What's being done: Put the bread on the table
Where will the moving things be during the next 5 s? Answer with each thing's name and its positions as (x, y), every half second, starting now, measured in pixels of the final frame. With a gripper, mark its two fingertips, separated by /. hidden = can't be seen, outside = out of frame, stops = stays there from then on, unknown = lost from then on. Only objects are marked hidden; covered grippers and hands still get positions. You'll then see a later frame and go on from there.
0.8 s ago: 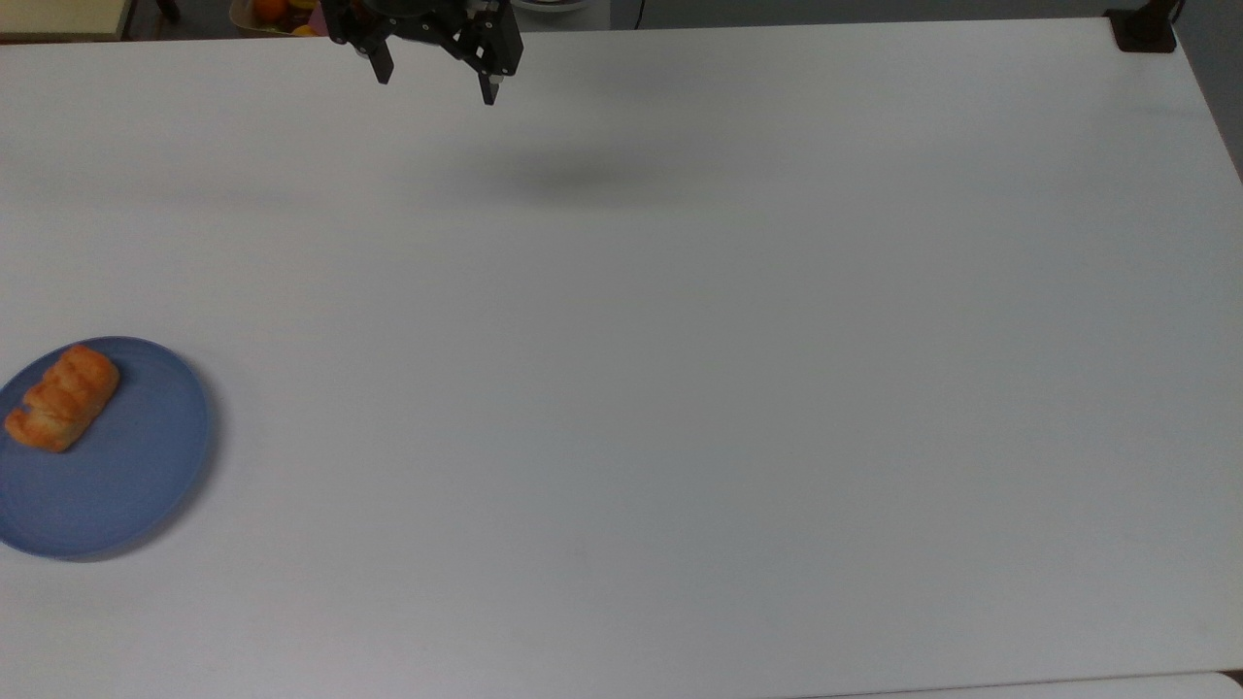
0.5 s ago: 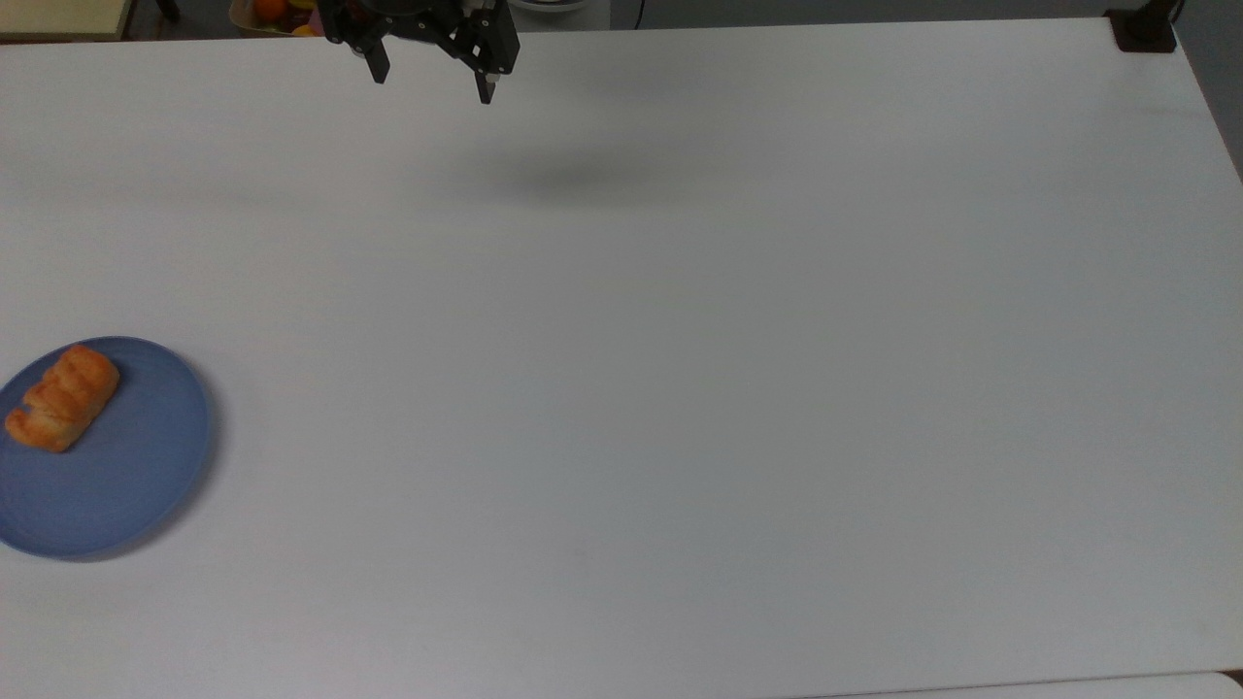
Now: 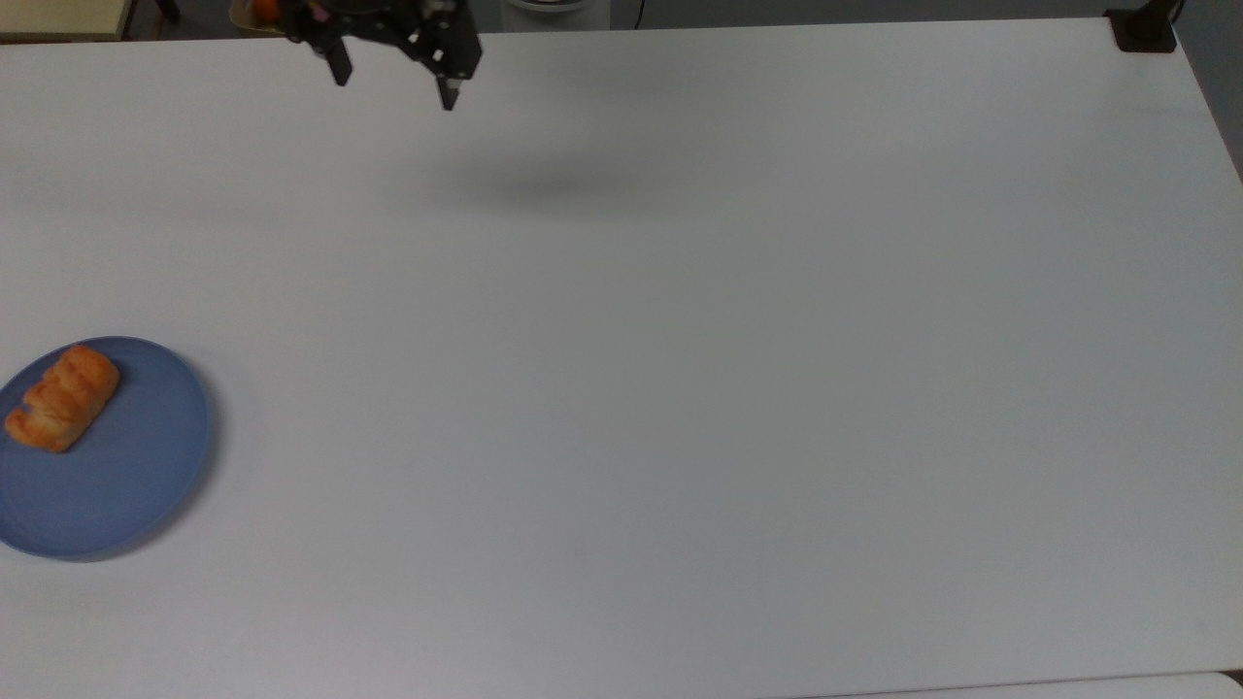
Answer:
golden bread pastry: (64, 398) (64, 398) (64, 398) (64, 398) (64, 399) (63, 409) (54, 413) (4, 385) (276, 288) (600, 153) (835, 73)
gripper: (347, 82)/(444, 104) (169, 199)/(250, 243) (54, 300)/(107, 358) (33, 345)/(78, 405) (43, 365)/(88, 422) (57, 386)/(94, 427) (55, 397)/(69, 410) outside/(0, 379) (257, 285)/(264, 287) (616, 120)/(623, 120) (848, 55)/(855, 55)

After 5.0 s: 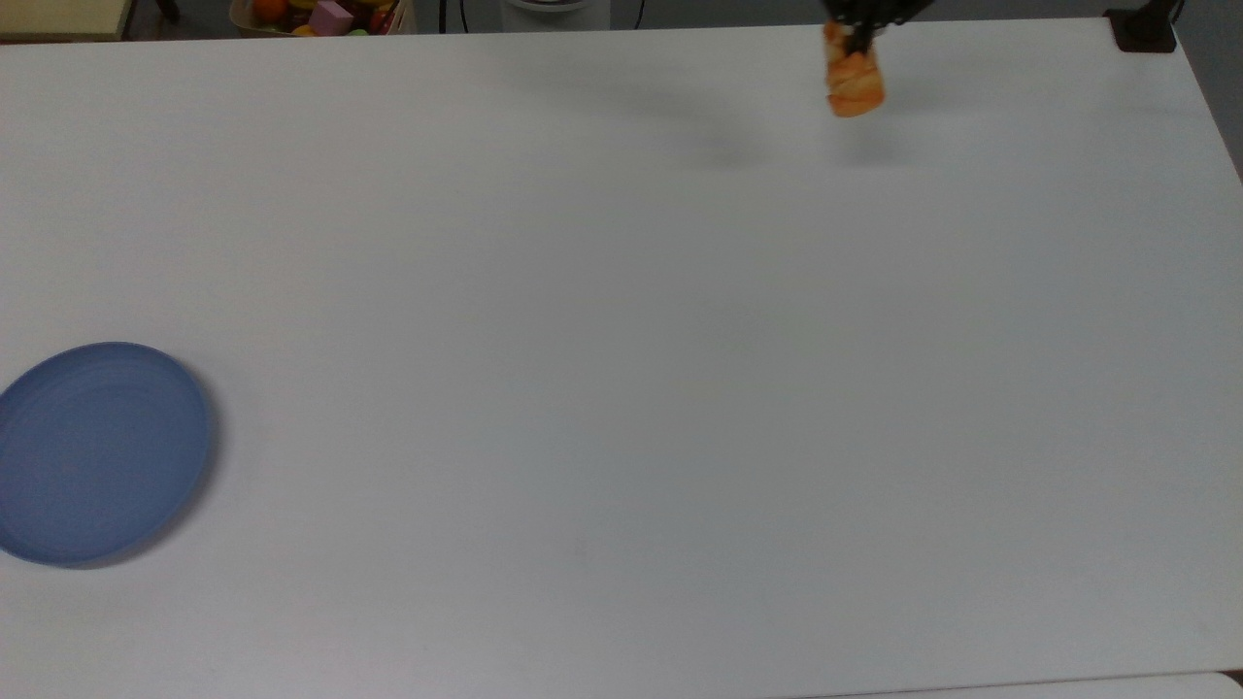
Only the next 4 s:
golden bread pastry: (853, 68) (931, 127) (965, 128) (978, 130) stops
gripper: (859, 54)/(866, 54) (936, 117)/(942, 118) (982, 124)/(987, 124) (977, 120)/(1003, 122) (959, 112)/(1030, 118) (969, 119)/(1046, 129) (881, 77)/(975, 83) (599, 81)/(700, 88) (405, 89)/(506, 97)

